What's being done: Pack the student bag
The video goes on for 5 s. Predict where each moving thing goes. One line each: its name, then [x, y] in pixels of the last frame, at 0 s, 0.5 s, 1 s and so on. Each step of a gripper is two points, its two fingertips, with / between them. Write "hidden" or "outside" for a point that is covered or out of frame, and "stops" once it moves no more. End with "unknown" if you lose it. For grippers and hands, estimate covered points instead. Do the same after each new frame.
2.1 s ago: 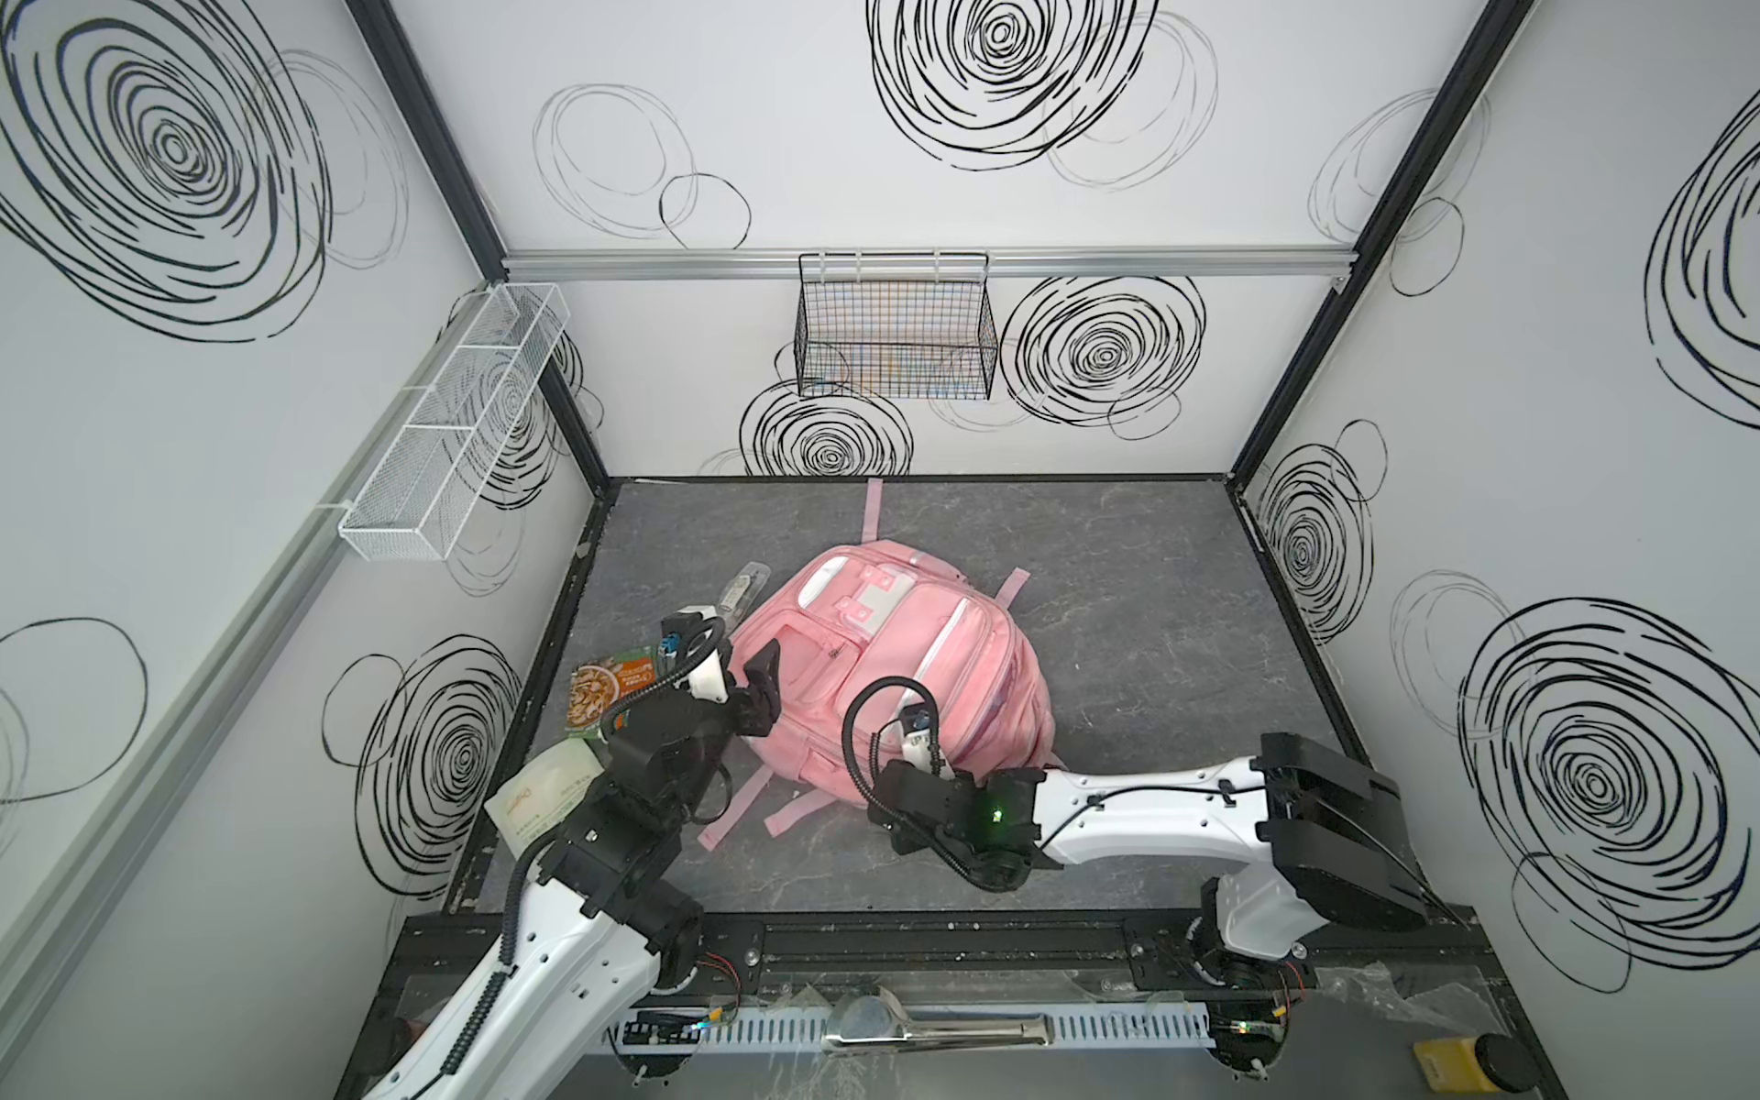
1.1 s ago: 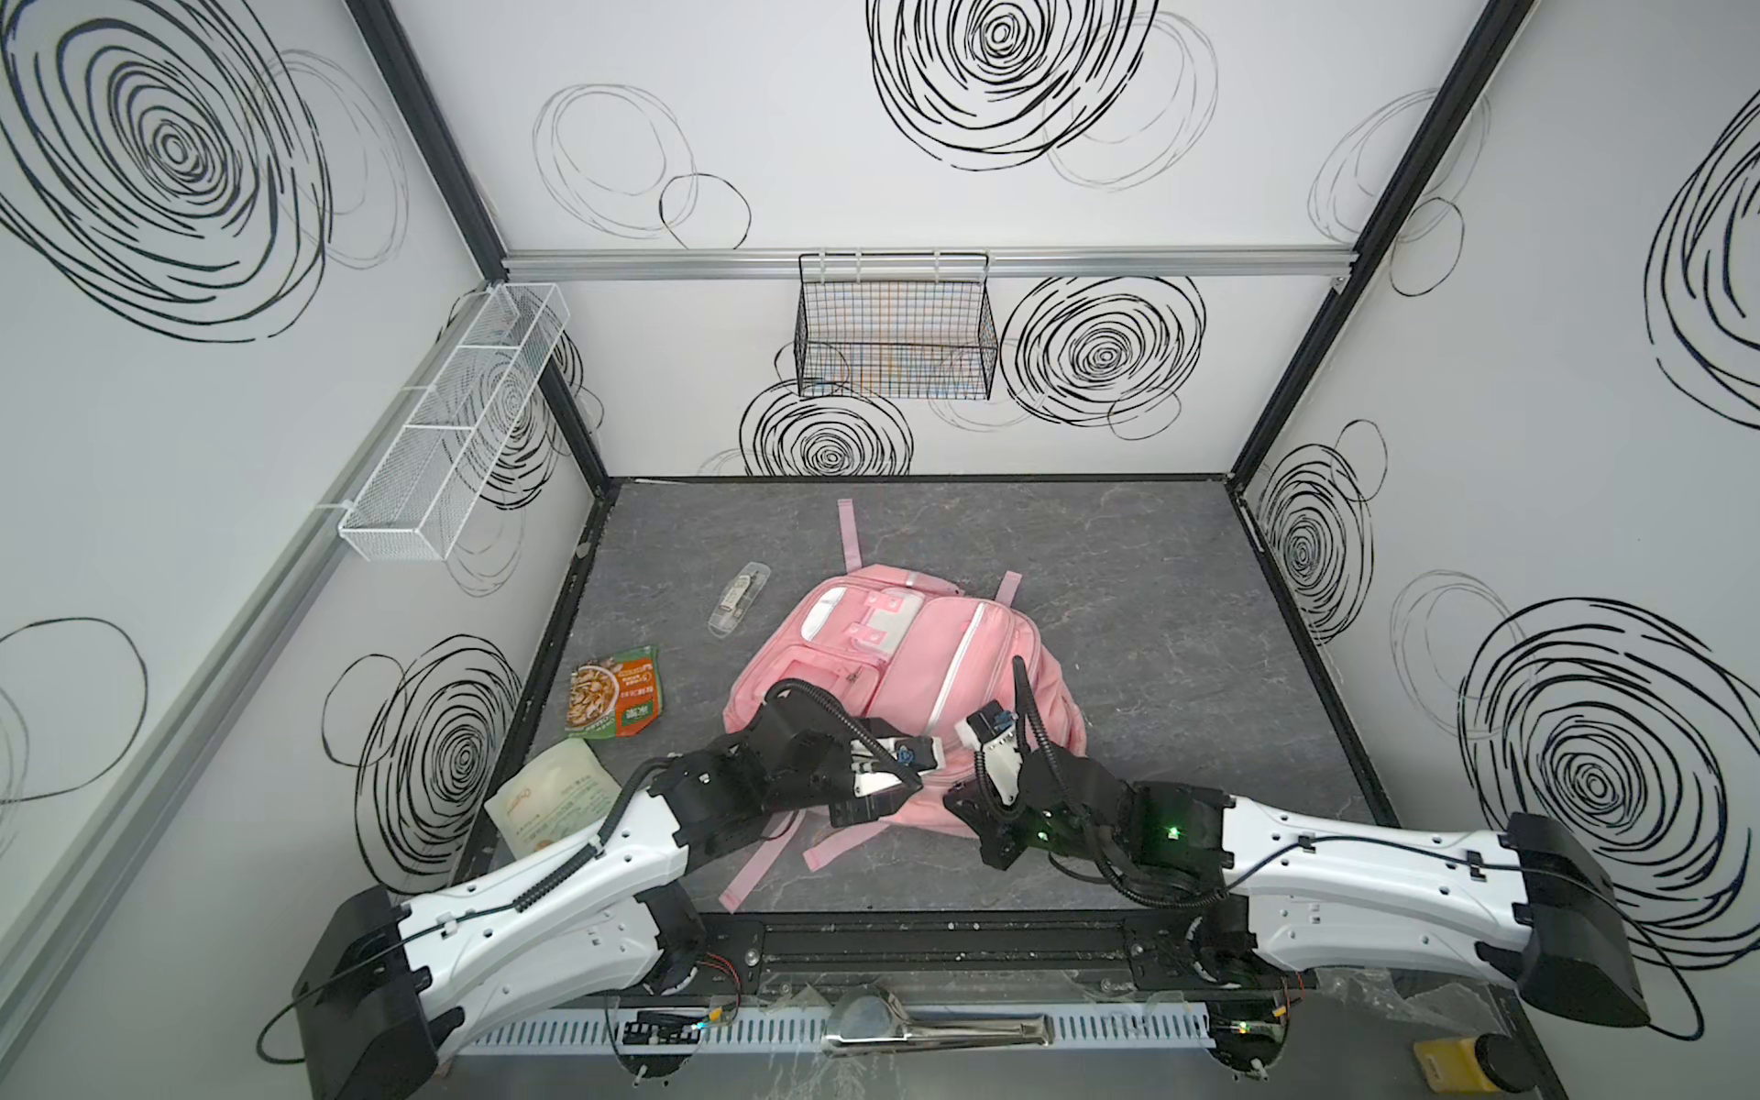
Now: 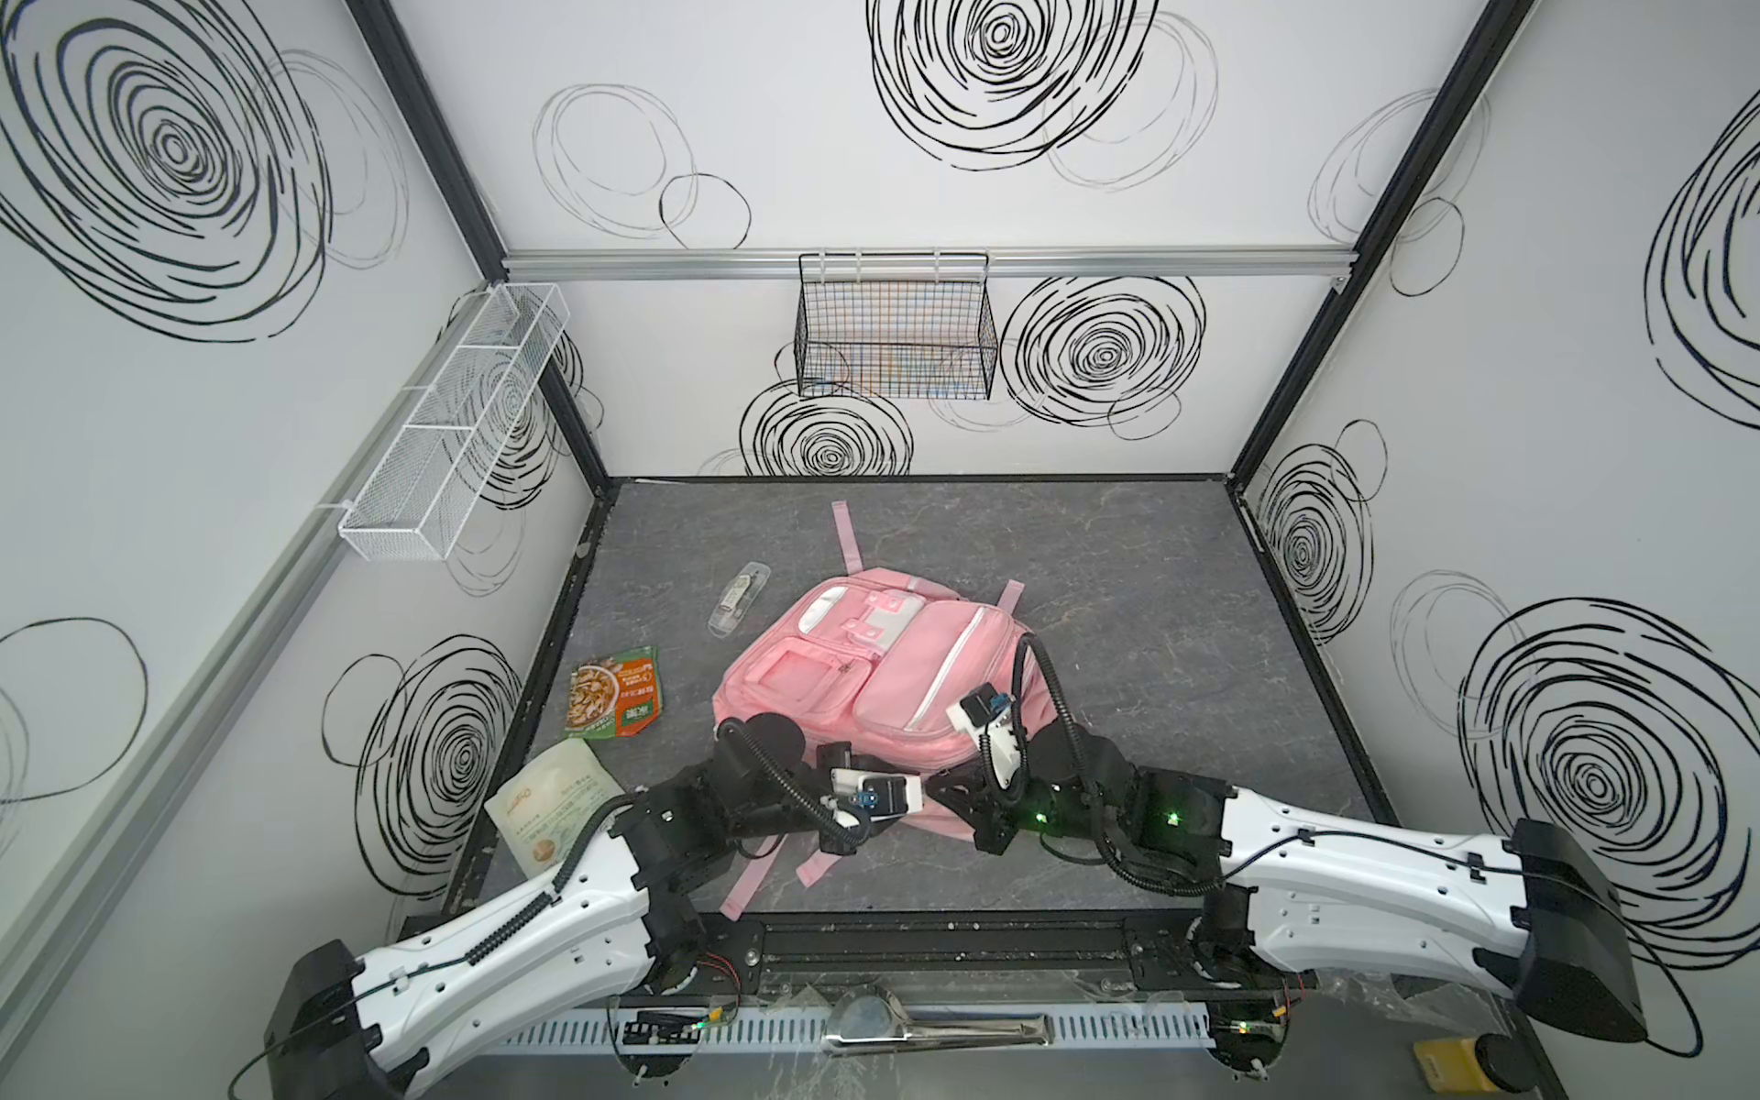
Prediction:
robot's left gripper: [919, 775]/[921, 804] [913, 768]/[917, 808] [906, 757]/[910, 785] [903, 756]/[907, 782] [906, 762]/[907, 767] [900, 752]/[901, 756] [899, 740]/[900, 744] [912, 756]/[916, 789] [980, 783]/[982, 813] [969, 763]/[975, 790] [977, 771]/[978, 774]
robot's right gripper: [926, 789]/[926, 788] [917, 790]/[918, 790] [915, 794]/[915, 794] [914, 800]/[914, 799] [921, 794]/[921, 793] [959, 770]/[960, 770] [998, 749]/[998, 749] [1006, 783]/[1006, 783] [989, 789]/[989, 789] stops

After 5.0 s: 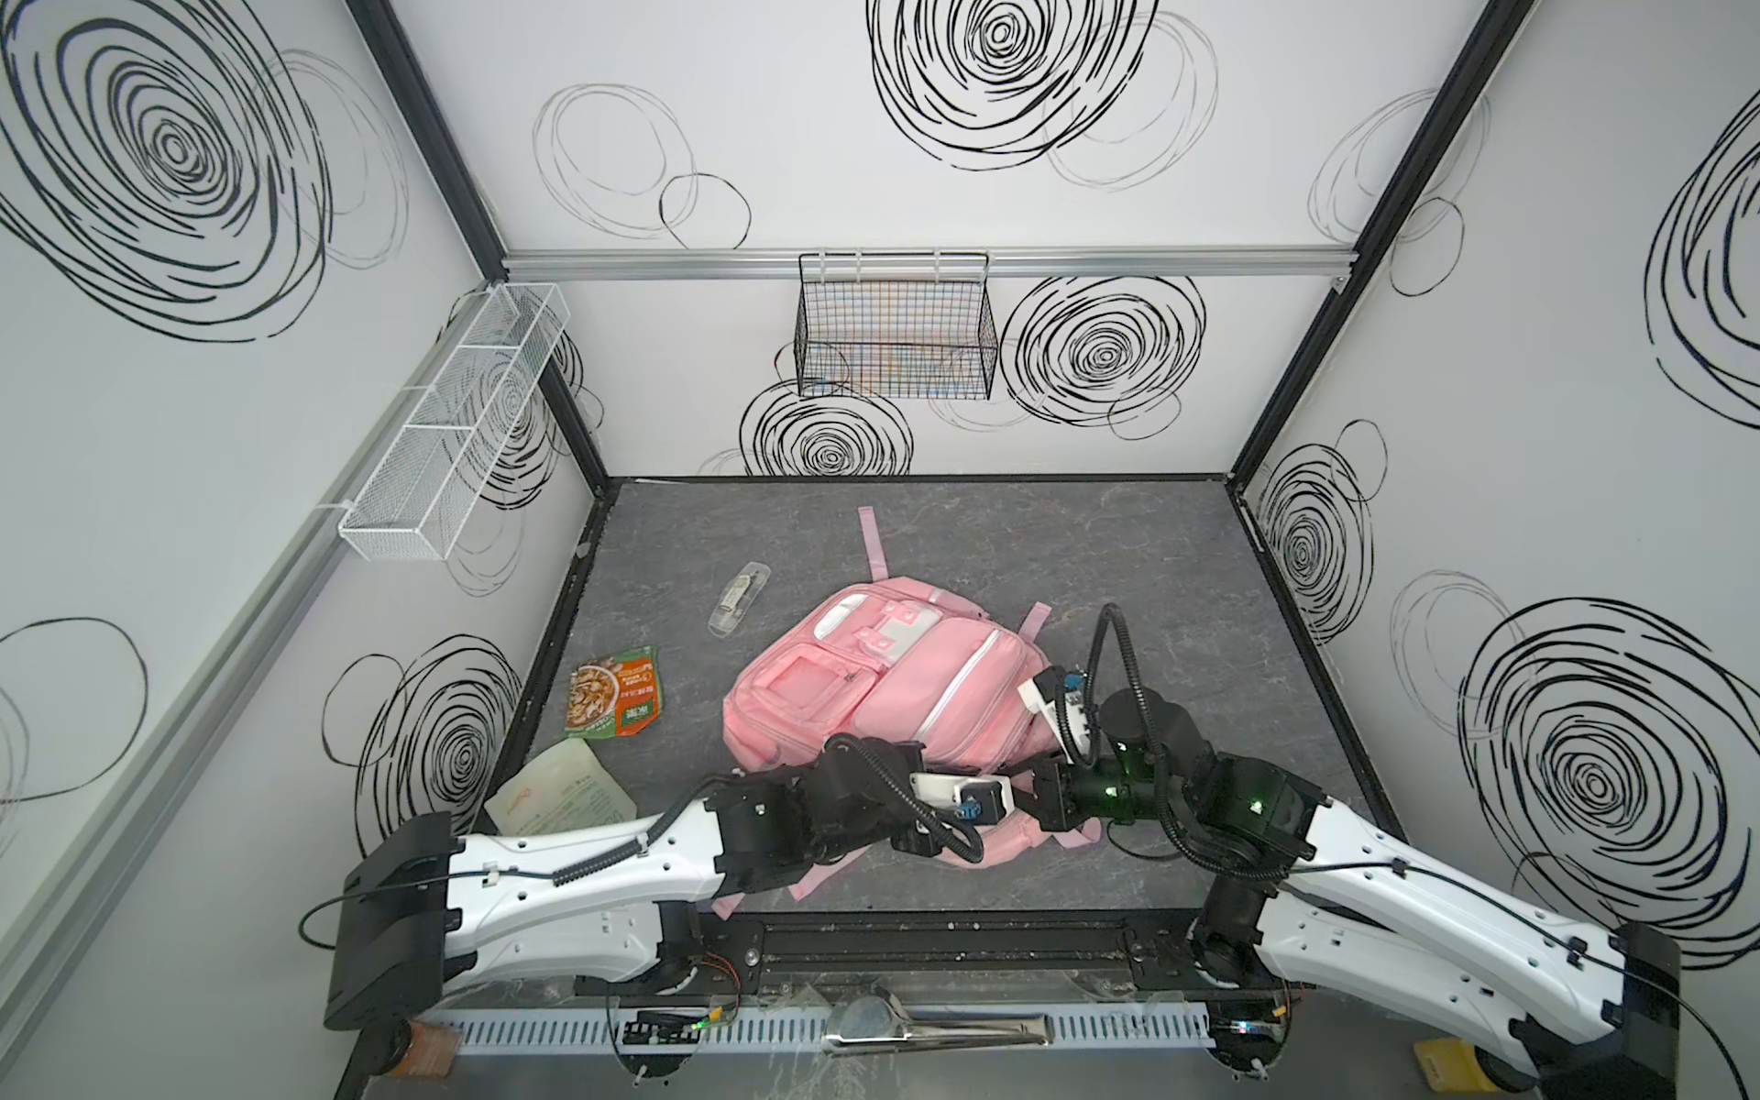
robot's left gripper: [977, 769]/[977, 773] [964, 754]/[965, 758] [916, 751]/[917, 755] [938, 738]/[948, 769] [966, 742]/[976, 774] [972, 753]/[979, 777] [955, 751]/[957, 756] [929, 742]/[930, 747] [900, 751]/[901, 756] stops
robot's right gripper: [988, 785]/[988, 785] [1008, 753]/[1009, 752] [1035, 740]/[1035, 739] [1026, 764]/[1026, 764] [1009, 769]/[1009, 769] [991, 782]/[991, 782] [1003, 766]/[1004, 766] [1019, 751]/[1019, 751] stops

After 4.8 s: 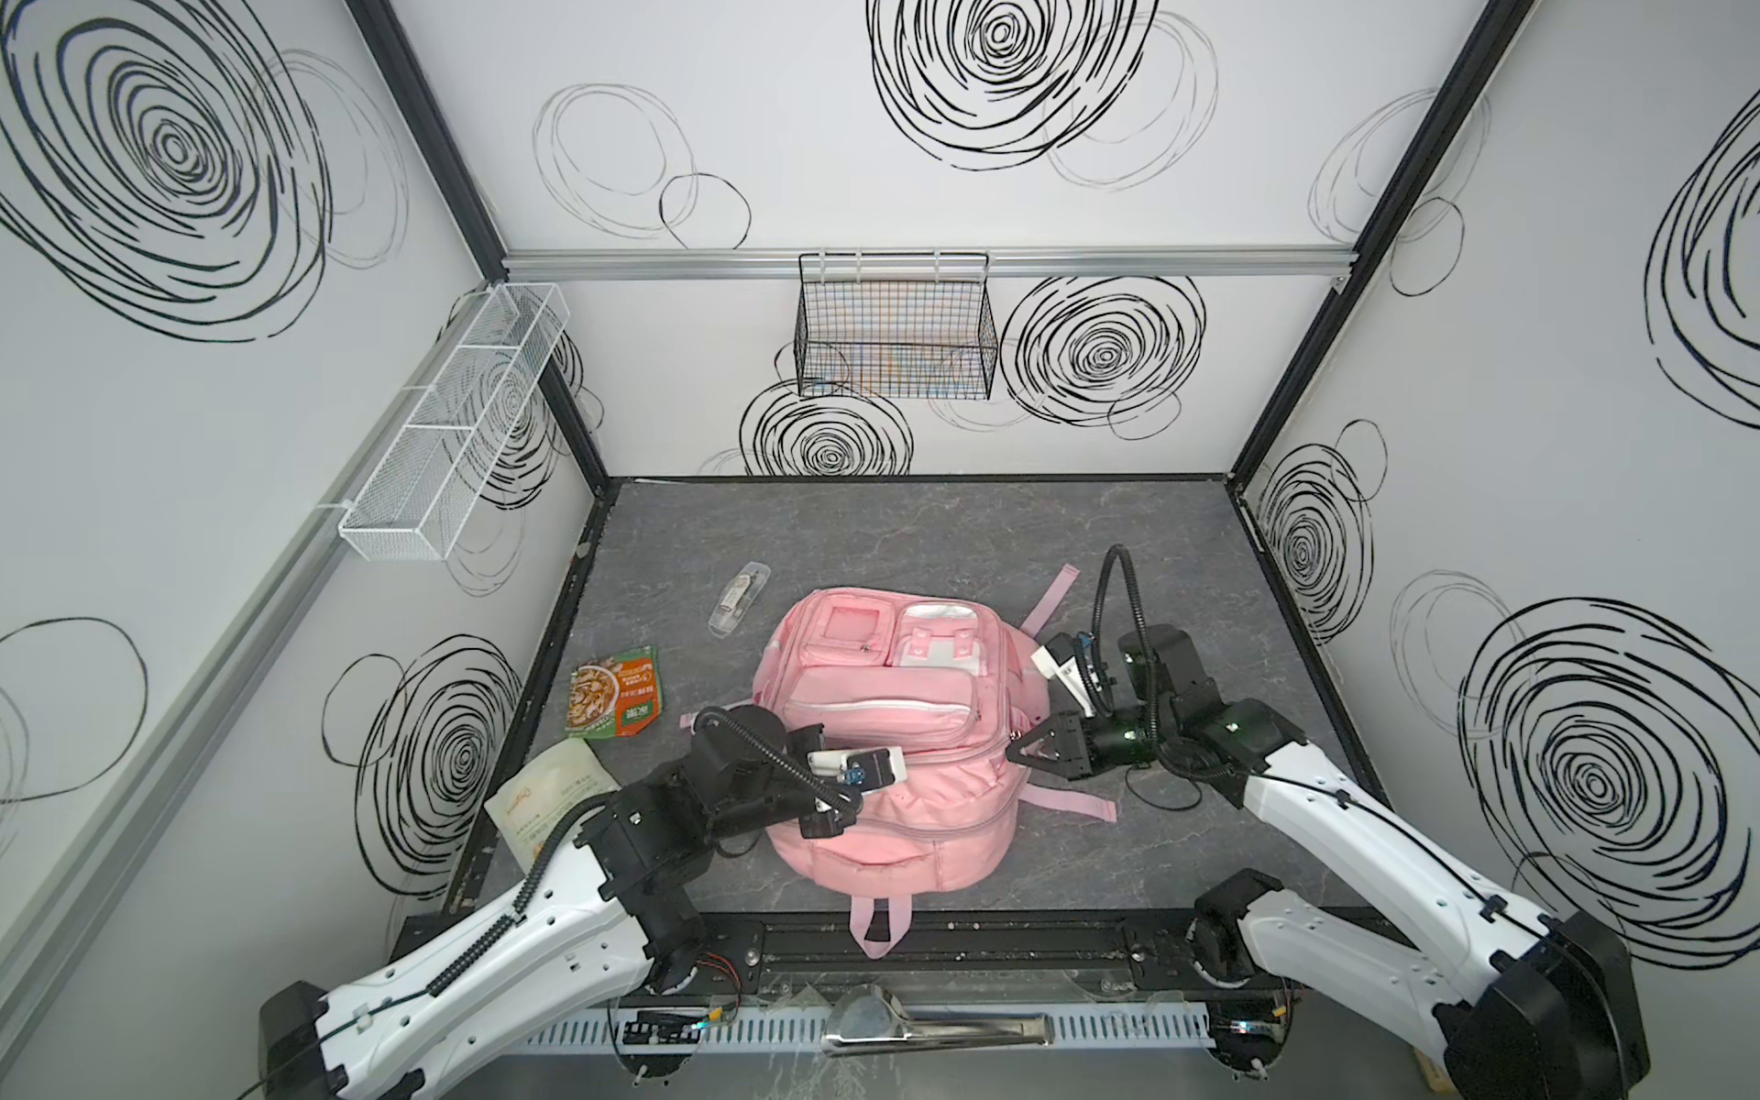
pink backpack: [897, 734] [885, 737] [841, 734] [858, 754] [865, 752] [872, 750] stops
robot's left gripper: [886, 752]/[887, 757] [869, 758]/[870, 763] [853, 762]/[854, 766] [872, 811]/[872, 815] [877, 814]/[877, 819] [870, 780]/[871, 785] [869, 782]/[869, 786] [869, 784]/[869, 789] [868, 779]/[868, 784] [867, 776]/[867, 781] [883, 737]/[888, 801]
robot's right gripper: [1016, 752]/[1016, 752] [1031, 728]/[1044, 731] [1038, 725]/[1052, 729] [1024, 719]/[1039, 720] [1004, 731]/[1016, 726] [975, 778]/[987, 757] [966, 777]/[972, 750] [970, 779]/[971, 772] [995, 739]/[996, 738] [996, 726]/[996, 726] [1013, 686]/[1034, 686]

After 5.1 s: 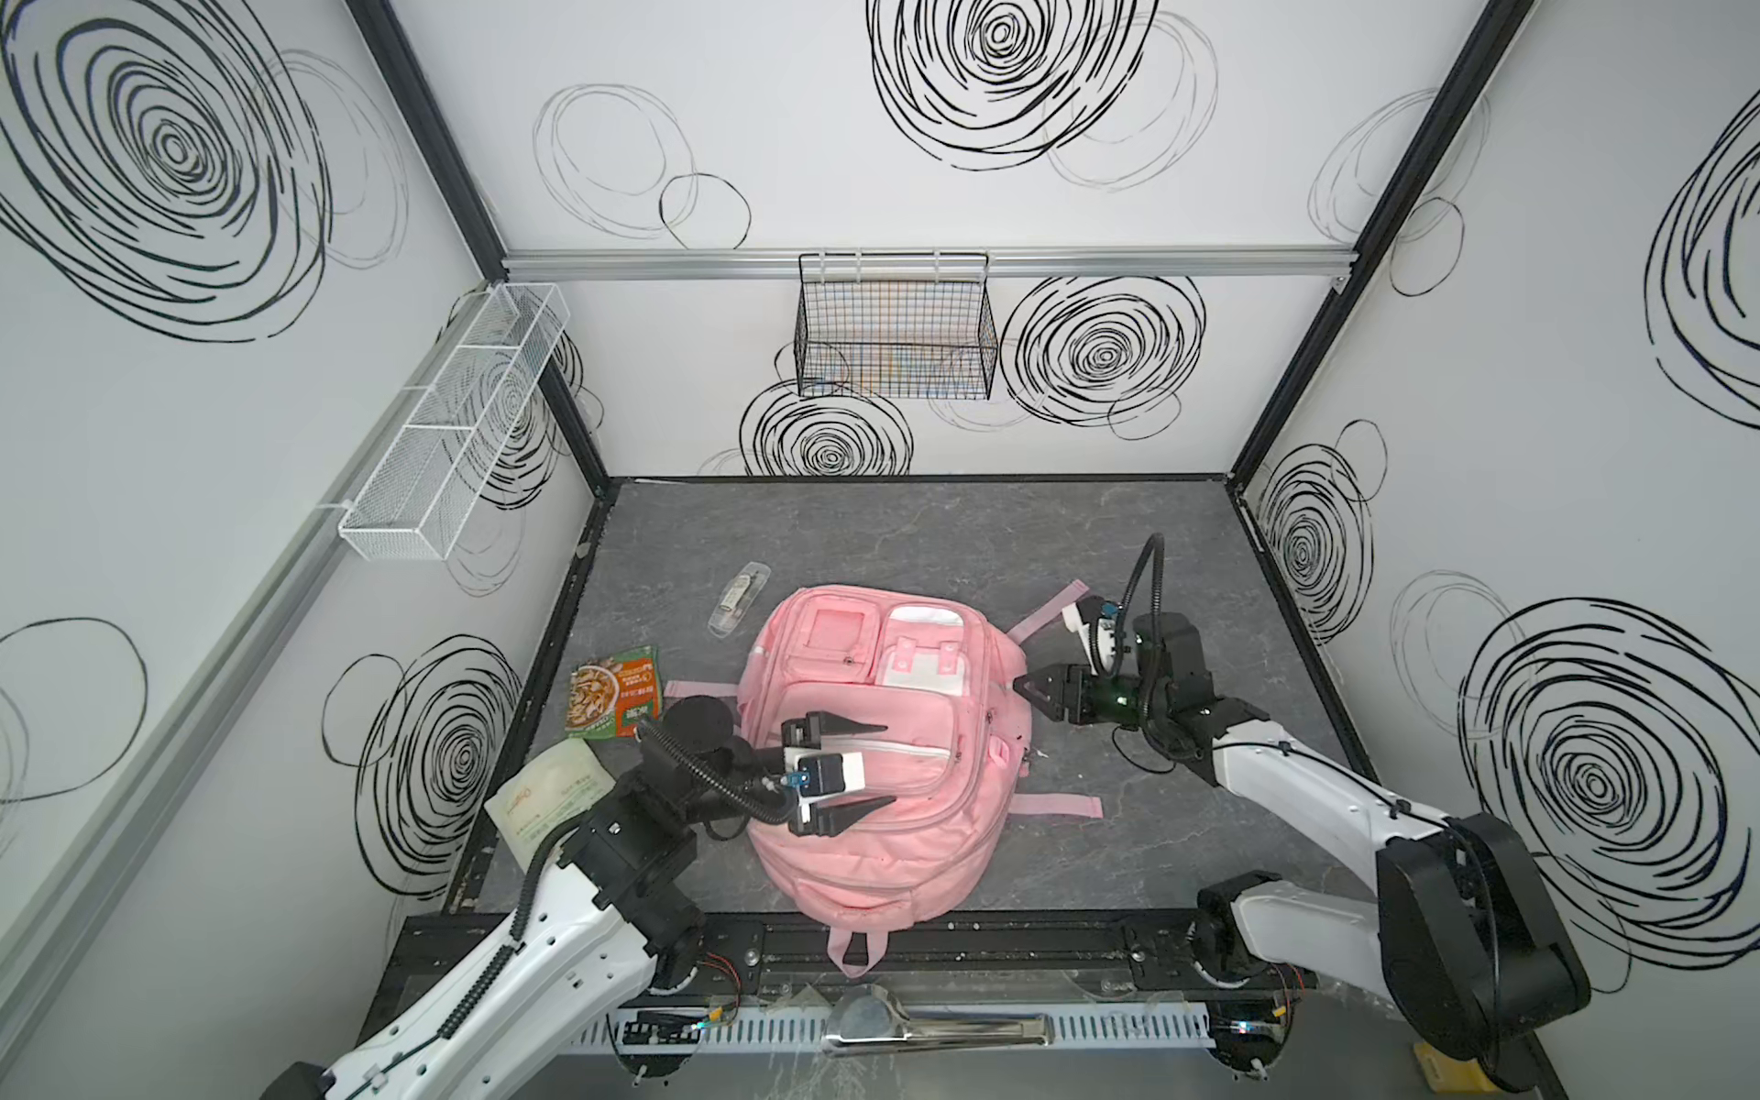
pink backpack: [880, 748] [880, 750] [882, 751] [885, 751] [887, 756] [890, 762] [891, 764] [891, 763] [906, 731] [938, 698] [938, 696]
robot's left gripper: [885, 729]/[893, 794] [803, 698]/[840, 710] [786, 753]/[827, 743] [793, 756]/[829, 739] [795, 754]/[830, 738] [795, 754]/[830, 738] [793, 753]/[828, 736] [791, 752]/[826, 734] [796, 720]/[832, 704] [836, 708]/[872, 697] [850, 720]/[881, 711]
robot's right gripper: [1013, 684]/[1033, 683] [959, 744]/[971, 715] [941, 783]/[949, 740] [939, 792]/[944, 757] [945, 796]/[948, 773] [944, 840]/[943, 802] [944, 836]/[943, 822] [933, 839]/[933, 824] [969, 754]/[970, 752] [1006, 723]/[1006, 722] [1005, 720]/[1009, 717]

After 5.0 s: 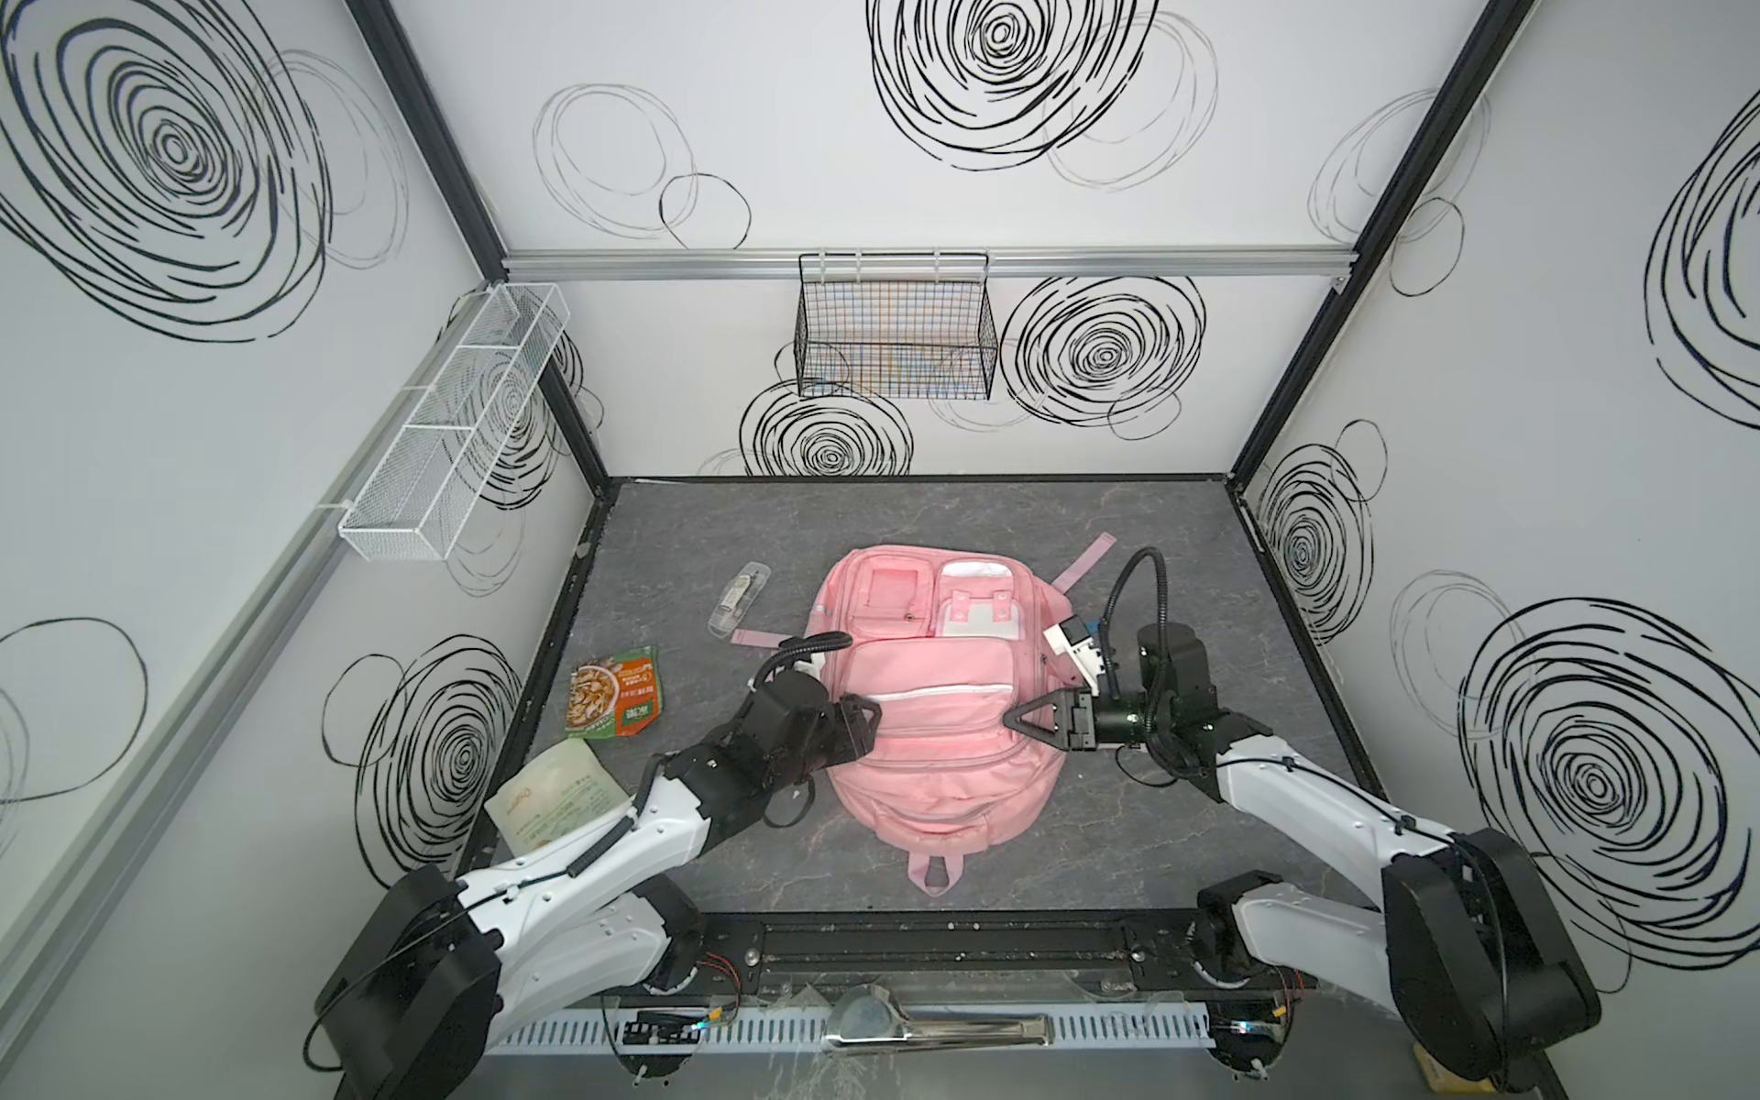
robot's left gripper: [850, 720]/[881, 711] [848, 712]/[876, 702] [847, 711]/[868, 703] [851, 706]/[854, 705] [843, 710]/[845, 708] [841, 710]/[843, 708] [837, 719]/[839, 716] [832, 714]/[833, 711] [830, 718]/[832, 715] [832, 715]/[834, 713] [887, 702]/[889, 700]
robot's right gripper: [1005, 720]/[1009, 717] [994, 731]/[1009, 721] [996, 731]/[1013, 720] [997, 735]/[1017, 724] [997, 742]/[1005, 737] [1002, 742]/[1003, 741] [982, 757]/[983, 756] [992, 744]/[992, 744] [961, 772]/[961, 771] [924, 760]/[925, 760] [974, 711]/[974, 710]

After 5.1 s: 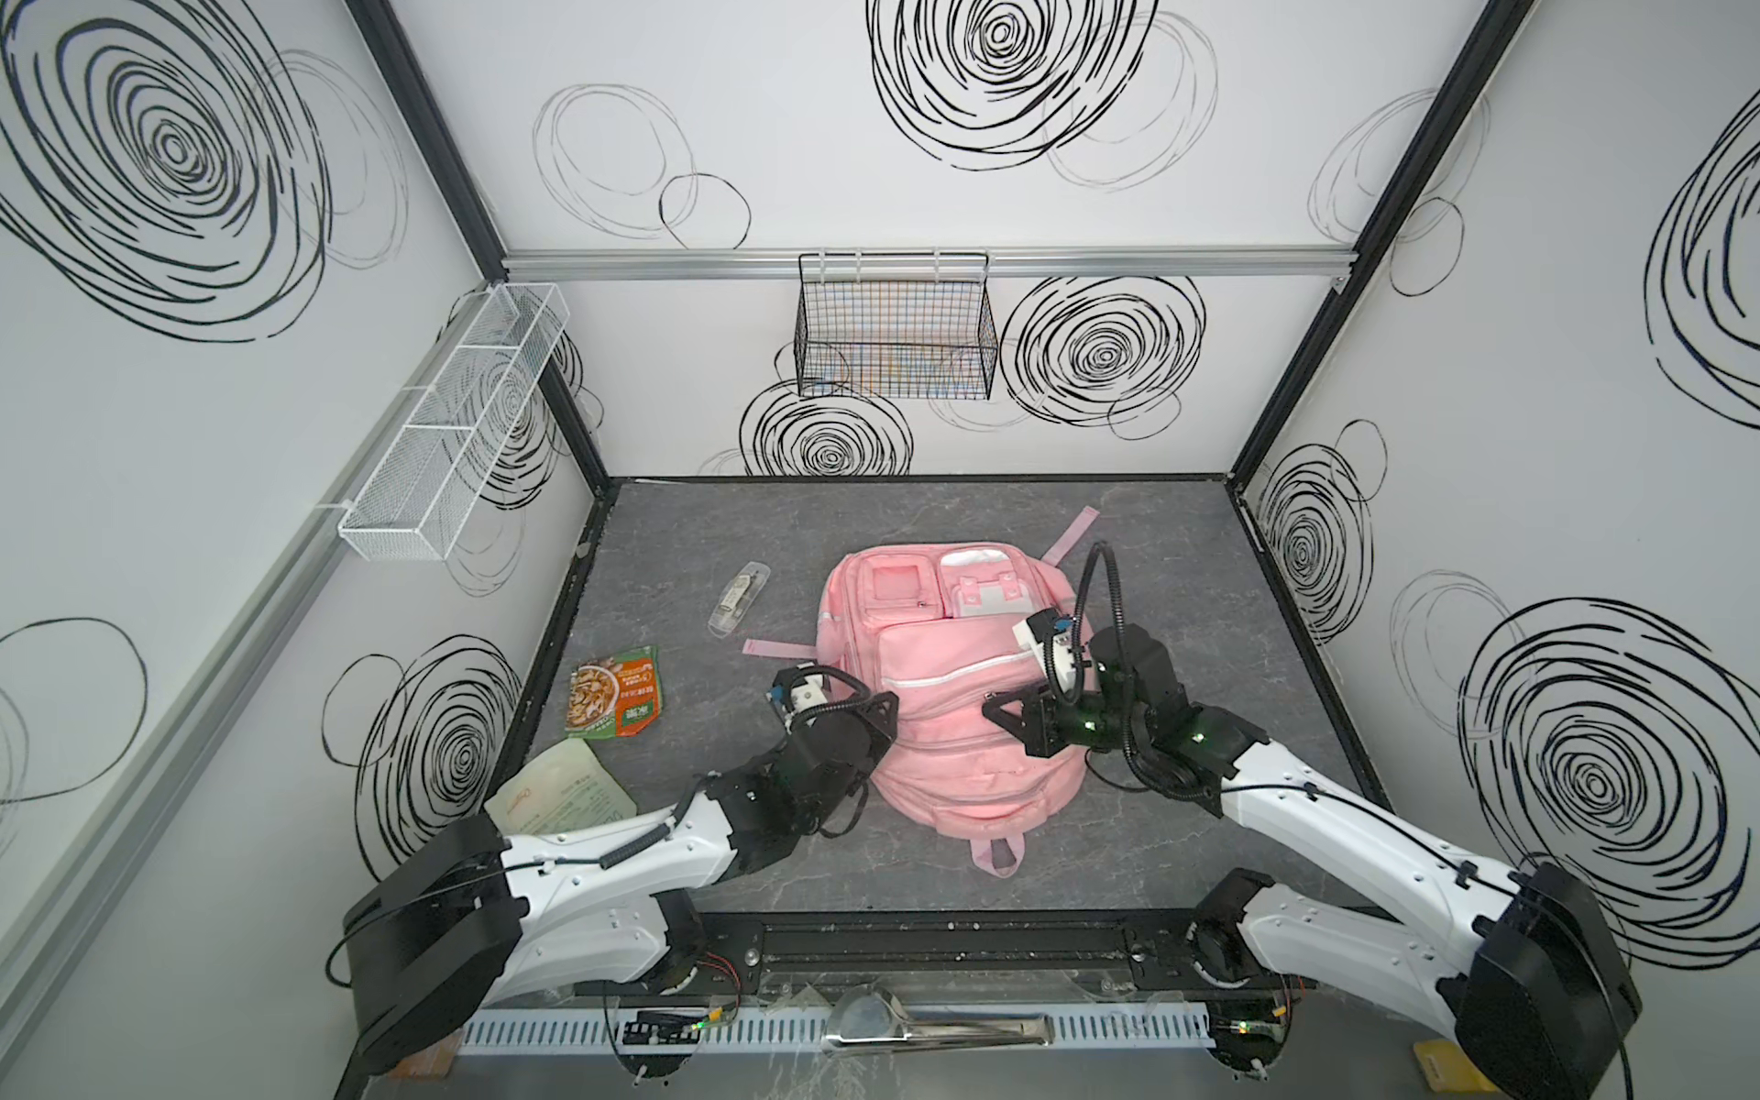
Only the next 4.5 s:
pink backpack: [954, 687] [993, 685] [1008, 692] stops
robot's left gripper: [895, 702]/[897, 700] [942, 701]/[944, 699] [948, 705]/[963, 693] [944, 721]/[968, 723] [949, 742]/[976, 753] [963, 738]/[977, 746] [968, 742]/[969, 742] [953, 720]/[965, 727] [963, 745]/[983, 758] [973, 745]/[975, 746]
robot's right gripper: [984, 706]/[984, 705] [981, 725]/[981, 725] [963, 728]/[973, 722] [1025, 693]/[1045, 686] [1033, 691]/[1053, 688] [1031, 680]/[1052, 674] [1029, 657]/[1052, 647] [1007, 672]/[1031, 650] [1014, 664]/[1039, 640] [1010, 685]/[1034, 652]

